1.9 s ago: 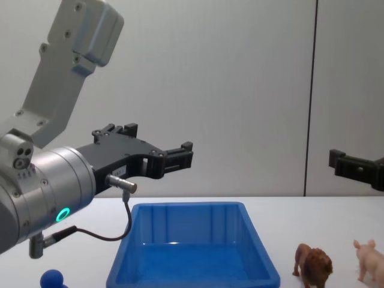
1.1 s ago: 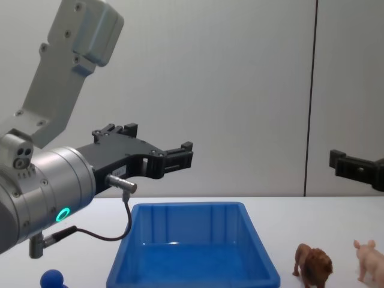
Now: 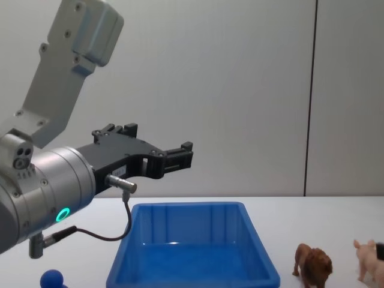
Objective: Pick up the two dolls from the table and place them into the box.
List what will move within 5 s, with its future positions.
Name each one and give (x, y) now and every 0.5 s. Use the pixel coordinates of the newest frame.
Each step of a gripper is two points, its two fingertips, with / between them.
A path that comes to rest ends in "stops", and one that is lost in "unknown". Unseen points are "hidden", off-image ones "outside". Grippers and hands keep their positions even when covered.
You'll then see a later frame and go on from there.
pink toy pig: (373, 263) (373, 263) (373, 263) (364, 225) (324, 197) (263, 175) (199, 248) (187, 268) stops
right gripper: (380, 251)/(383, 239) (367, 275)/(383, 262) (368, 279)/(383, 269) (358, 237)/(375, 228) (318, 206)/(334, 198) (259, 184)/(274, 176) (218, 193)/(252, 184) (239, 192)/(280, 181) (279, 208)/(323, 195) (292, 232)/(331, 220) (297, 256)/(331, 246)

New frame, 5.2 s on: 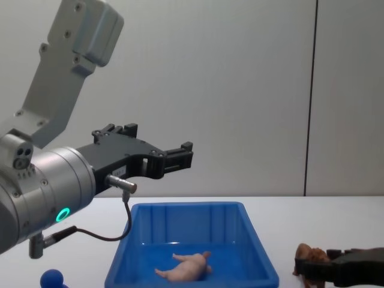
pink toy pig: (187, 268) (187, 268) (187, 268) (187, 268) (177, 268) (170, 268) stops
brown toy lion: (313, 265) (301, 228) (288, 191) (245, 223) (215, 270) (211, 280) stops
left gripper: (132, 128)/(187, 147) (132, 128)/(187, 147) (132, 128)/(187, 147) (132, 128)/(187, 147) (132, 128)/(187, 147) (132, 128)/(187, 147) (122, 132)/(177, 151) (80, 160)/(138, 178) (36, 199)/(96, 217) (27, 232)/(84, 250) (29, 260)/(85, 278)
right gripper: (299, 266)/(331, 256) (289, 228)/(315, 219) (278, 190)/(300, 182) (250, 175)/(276, 168) (236, 181)/(272, 172) (264, 187)/(305, 175) (292, 191)/(334, 177) (302, 193)/(344, 178) (305, 193)/(347, 178) stops

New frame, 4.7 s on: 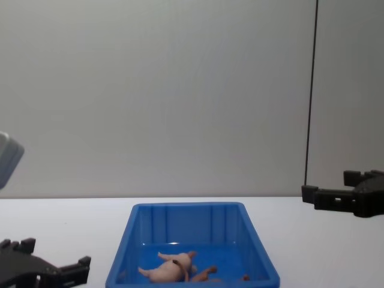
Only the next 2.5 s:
blue toy with round knob: (53, 286) (53, 286) (56, 262) (60, 238) (119, 209) (178, 237)
left gripper: (29, 244)/(85, 262) (29, 271)/(85, 287) (38, 253)/(81, 266) (47, 235)/(77, 244) (106, 186)/(140, 198) (157, 159)/(202, 178)

